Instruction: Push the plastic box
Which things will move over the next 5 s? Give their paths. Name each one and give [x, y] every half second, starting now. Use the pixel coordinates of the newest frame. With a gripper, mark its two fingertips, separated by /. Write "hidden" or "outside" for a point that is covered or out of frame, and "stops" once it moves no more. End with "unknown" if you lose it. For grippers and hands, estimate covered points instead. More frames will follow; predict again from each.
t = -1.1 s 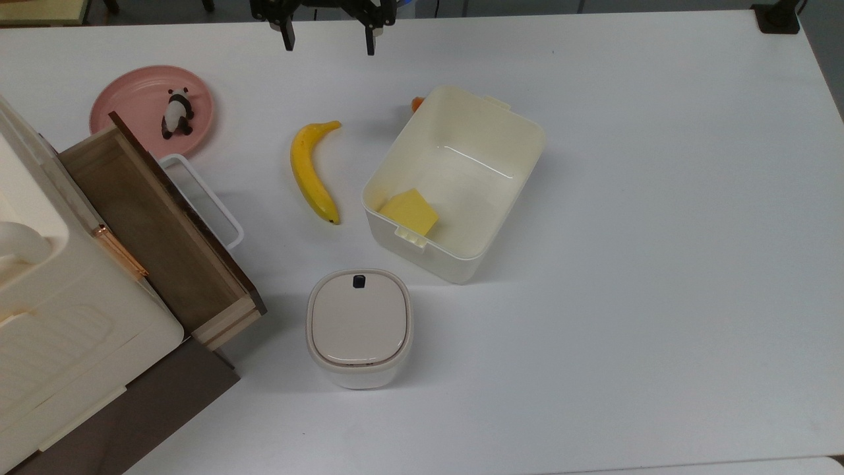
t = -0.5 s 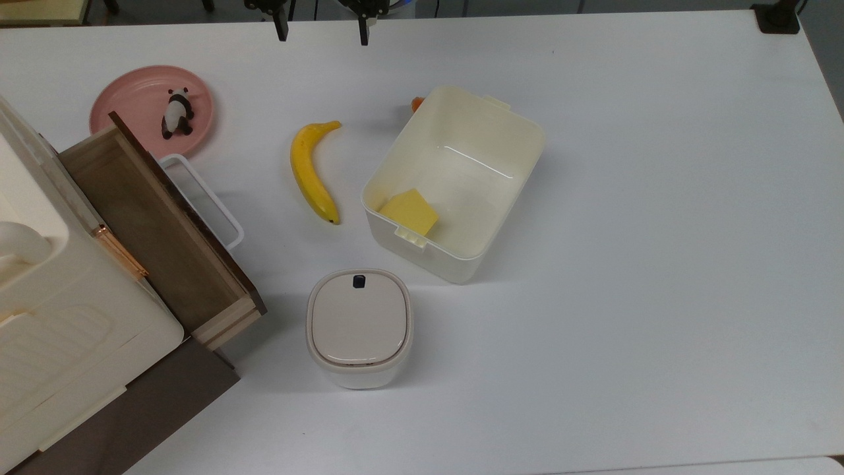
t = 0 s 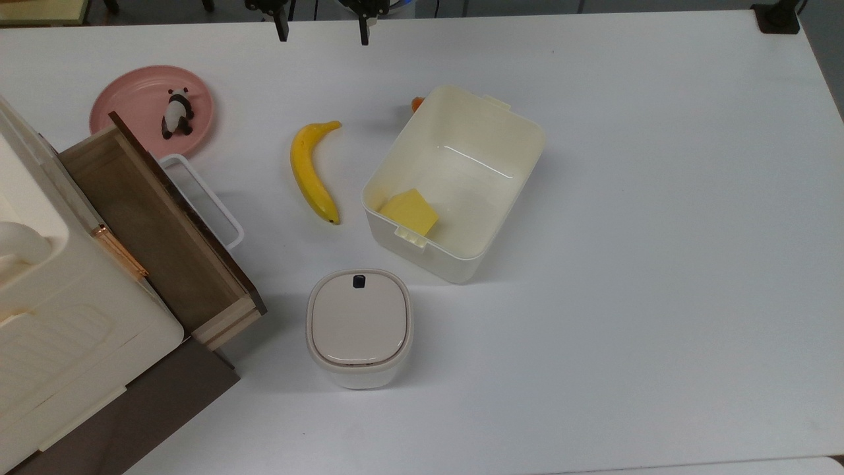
cream plastic box: [452, 183] [452, 183] [452, 183] [452, 183] [452, 183] [452, 183] [452, 183] [452, 183] [452, 183] [452, 183] [473, 193]
yellow pentagonal block: [409, 215] [409, 215] [409, 215] [409, 215] [409, 215] [409, 215] [409, 215] [409, 215] [409, 215] [409, 215] [425, 223]
gripper: [288, 36]/[361, 39] [290, 39]/[363, 39] [297, 57]/[361, 33] [293, 67]/[343, 28] [302, 79]/[337, 33] [321, 103]/[351, 55] [334, 144]/[362, 97] [332, 162]/[362, 117] [354, 166]/[382, 122] [360, 169]/[395, 128] [386, 177]/[422, 138]

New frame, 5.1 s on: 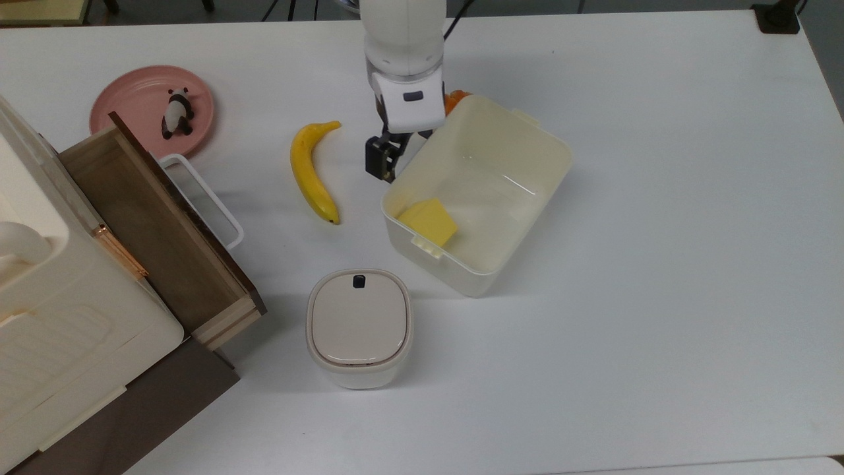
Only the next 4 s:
cream plastic box: [476, 194] [504, 212] [518, 226] stops
yellow pentagonal block: [427, 224] [453, 240] [466, 254] stops
gripper: [390, 180]/[426, 140] [415, 199]/[451, 161] [430, 217]/[465, 180] [414, 204]/[451, 168] [342, 95]/[389, 60] [303, 35]/[369, 14] [283, 26]/[353, 27] [271, 29]/[341, 35] [290, 49]/[359, 53]

